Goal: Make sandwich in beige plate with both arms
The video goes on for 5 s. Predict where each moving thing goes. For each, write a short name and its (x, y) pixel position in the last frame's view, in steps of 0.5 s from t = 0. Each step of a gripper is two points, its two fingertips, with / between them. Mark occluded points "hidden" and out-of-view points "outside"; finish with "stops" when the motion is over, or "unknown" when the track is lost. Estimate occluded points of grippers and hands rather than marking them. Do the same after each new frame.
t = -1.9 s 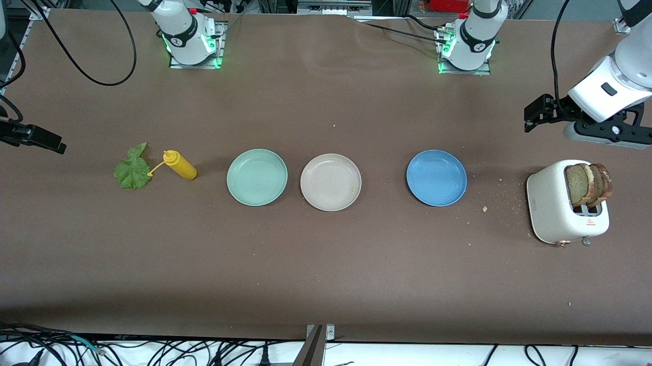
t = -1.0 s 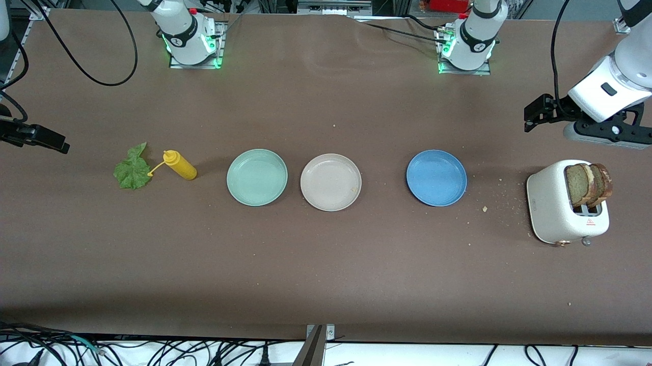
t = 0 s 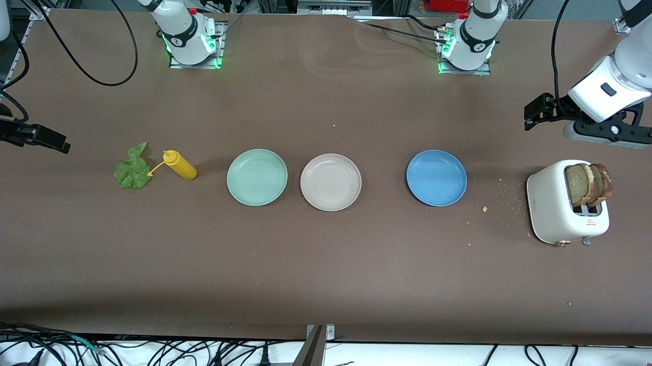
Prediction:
robot's left gripper: (528, 126)/(570, 133) (528, 126)/(570, 132) (528, 126)/(570, 132) (528, 125)/(570, 130) (528, 124)/(570, 130) (529, 124)/(570, 130) (529, 123)/(570, 129) (528, 123)/(569, 129) (528, 123)/(569, 129) (550, 139)/(591, 140) (590, 167)/(629, 168)

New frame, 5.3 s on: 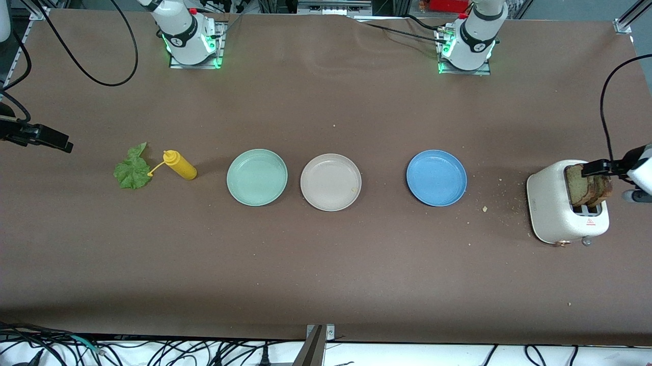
bread slice: (581, 184) (581, 184) (581, 184) (560, 180) (507, 169) (454, 158) (396, 160) (354, 173) (335, 175) (334, 179) (336, 185)
robot's left gripper: (583, 173)/(617, 175) (568, 175)/(602, 179) (567, 177)/(592, 179) (588, 176)/(592, 176) (593, 165)/(596, 166) (492, 144)/(494, 145) (409, 154)/(410, 155) (369, 172)/(371, 173) (343, 167)/(344, 168) (344, 173)/(350, 179) (357, 177)/(372, 193)

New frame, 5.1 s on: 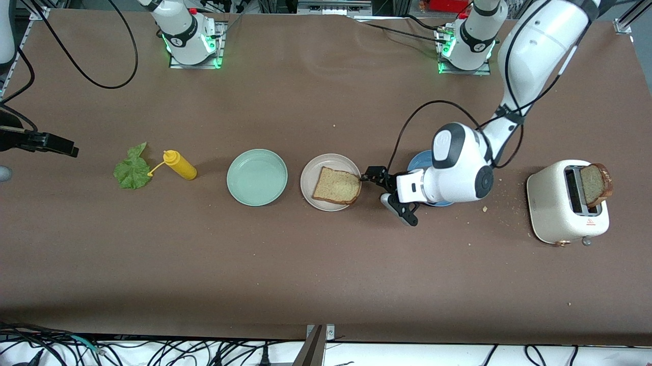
yellow mustard bottle: (180, 165) (180, 165) (180, 165) (180, 165) (180, 165) (180, 165) (180, 165) (180, 165) (180, 165) (181, 170) (185, 187)
robot's left gripper: (363, 178)/(380, 195) (402, 176)/(427, 195) (473, 147)/(509, 162) (526, 129)/(571, 138) (523, 132)/(566, 141) stops
robot's right gripper: (36, 148)/(75, 153) (63, 158)/(97, 152) (84, 165)/(110, 147) (108, 160)/(124, 137) (133, 166)/(145, 140) (143, 171)/(153, 145) (158, 175)/(167, 150) (169, 177)/(178, 153) (179, 181)/(188, 157) (187, 179)/(192, 166) (190, 195)/(193, 187)

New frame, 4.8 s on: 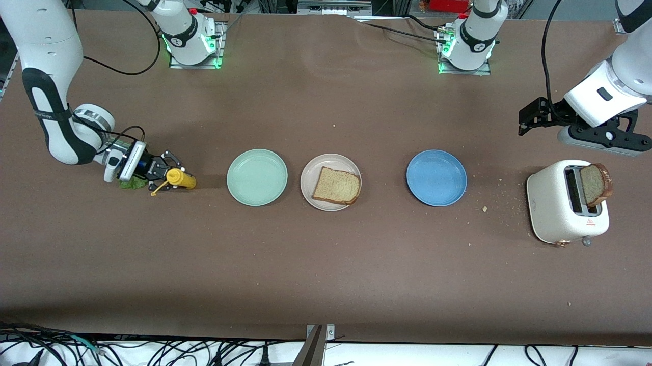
yellow mustard bottle: (181, 179) (192, 201) (212, 208) (237, 199) (263, 190) (288, 180) (279, 187) (240, 201) (198, 203) (174, 193) (170, 176)
robot's right gripper: (187, 186)/(191, 177) (195, 205)/(197, 198) (204, 209)/(207, 202) (231, 202)/(233, 195) (252, 191)/(254, 185) (274, 182)/(275, 176) (272, 186)/(274, 181) (224, 200)/(227, 193) (186, 199)/(189, 192) (169, 195)/(172, 188) (178, 176)/(180, 170)

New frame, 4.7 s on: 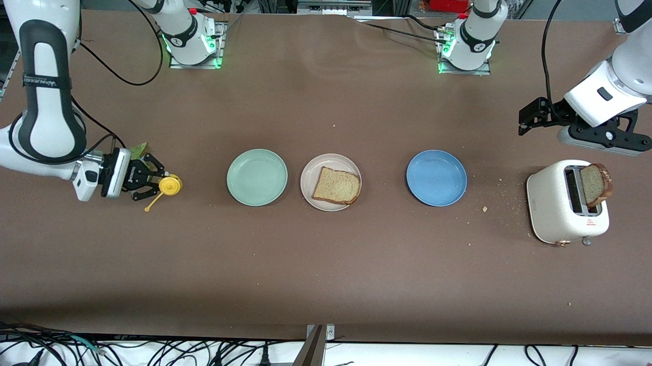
yellow mustard bottle: (169, 185) (170, 168) (176, 164) (180, 163) (182, 162) stops
robot's right gripper: (174, 187)/(176, 180) (179, 170)/(181, 163) (185, 169)/(186, 162) (191, 169)/(192, 163) (190, 172)/(193, 159) (181, 175)/(186, 153) (154, 172)/(160, 150) (121, 187)/(126, 161) (108, 190)/(111, 162) (83, 191)/(94, 163) (69, 181)/(96, 163)

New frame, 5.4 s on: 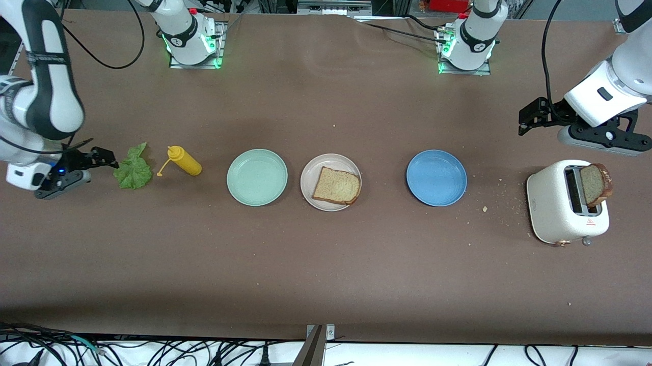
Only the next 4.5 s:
green lettuce leaf: (132, 169) (132, 169) (131, 167) (129, 165) (123, 169) (107, 162) (112, 154) (166, 158) (247, 176) (311, 191)
robot's left gripper: (522, 131)/(563, 139) (522, 131)/(563, 139) (522, 131)/(563, 139) (522, 131)/(563, 139) (522, 131)/(563, 139) (522, 131)/(563, 139) (522, 131)/(563, 139) (523, 131)/(564, 139) (561, 141)/(605, 143) (583, 164)/(621, 164)
robot's right gripper: (89, 179)/(115, 166) (110, 171)/(134, 161) (112, 175)/(137, 165) (123, 174)/(138, 169) (124, 177)/(128, 175) (110, 176)/(114, 175) (101, 158)/(105, 158) (166, 157)/(169, 158) (243, 183)/(245, 186) (309, 194)/(311, 197)

